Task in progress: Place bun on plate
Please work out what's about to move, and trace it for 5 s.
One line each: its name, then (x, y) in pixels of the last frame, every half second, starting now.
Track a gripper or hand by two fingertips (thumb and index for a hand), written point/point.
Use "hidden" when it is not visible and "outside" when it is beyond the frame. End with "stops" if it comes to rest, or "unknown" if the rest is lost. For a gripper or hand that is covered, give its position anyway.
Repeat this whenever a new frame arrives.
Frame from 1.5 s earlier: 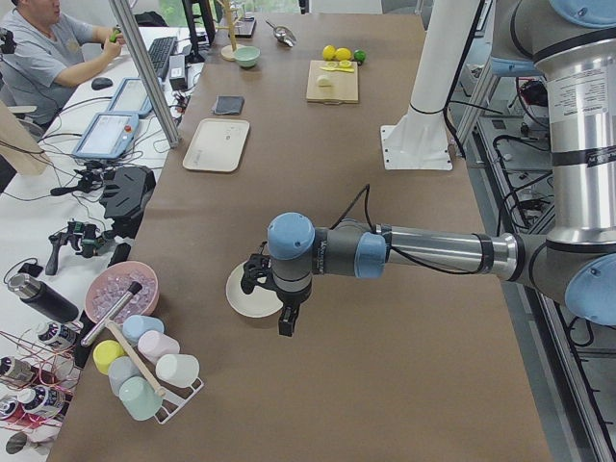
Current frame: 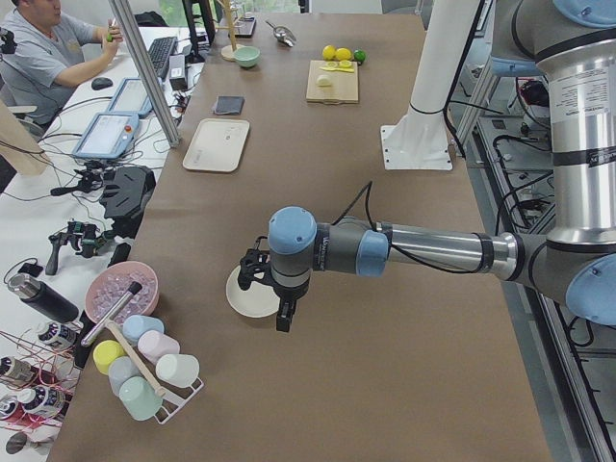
round cream plate: (256, 290) (256, 290) (256, 290) (256, 290) (256, 290) (256, 270) (256, 236) (255, 202) (265, 177) (283, 161) (300, 144)
left gripper (near arm): (283, 331)/(284, 324) (271, 330)/(272, 323) (258, 329)/(259, 322) (251, 329)/(252, 322) (249, 330)/(251, 323) (252, 307)/(253, 301) (257, 267)/(258, 262) (263, 228)/(263, 223) (275, 199)/(275, 196) (292, 180)/(292, 177) (309, 161)/(309, 158)

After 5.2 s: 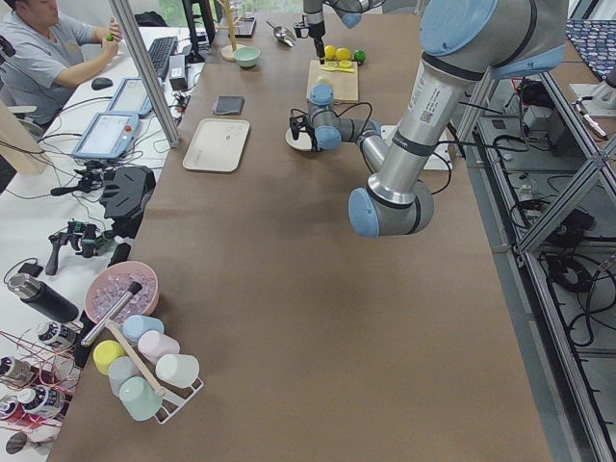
pale bun: (324, 81) (324, 81) (324, 81) (324, 81) (318, 84) (312, 87) hidden hidden hidden hidden hidden
left gripper (near arm): (317, 152)/(317, 149) (317, 153)/(317, 150) (317, 154)/(317, 151) (318, 156)/(318, 152) (315, 161)/(315, 157) (312, 165)/(312, 162) (305, 182)/(305, 178) (298, 200)/(298, 196) (298, 202)/(298, 197) (297, 201)/(297, 196) (297, 244)/(297, 238)
right gripper (far arm): (322, 64)/(322, 61) (322, 77)/(322, 73) (323, 80)/(323, 76) (323, 82)/(323, 78) (318, 84)/(318, 80) (312, 87)/(312, 83) (308, 105)/(308, 101) (304, 126)/(304, 122) (305, 133)/(305, 129) (303, 130)/(303, 126) (299, 95)/(299, 92)
human hand on the left: (112, 28)/(116, 24) (111, 28)/(116, 25) (112, 30)/(119, 29) stops

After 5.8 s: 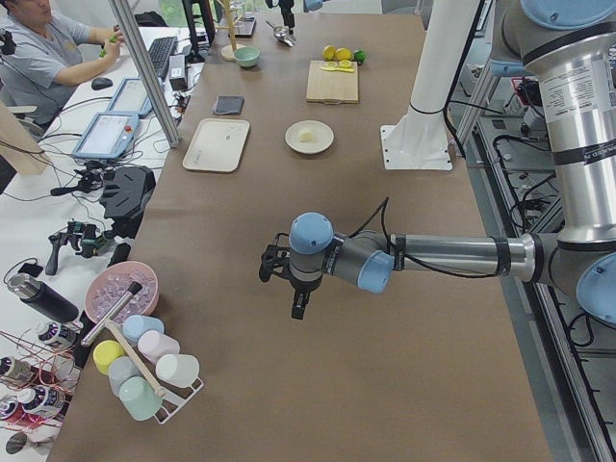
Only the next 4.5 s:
left gripper (near arm): (297, 319)/(298, 312) (294, 318)/(295, 311) (290, 317)/(291, 310) (284, 322)/(285, 315) (277, 326)/(279, 319) (273, 329)/(275, 322) stops
right gripper (far arm): (292, 35)/(292, 31) (303, 27)/(303, 23) (313, 19)/(313, 16) (311, 16)/(311, 13) (309, 13)/(309, 11) (308, 12)/(308, 9) outside outside outside outside

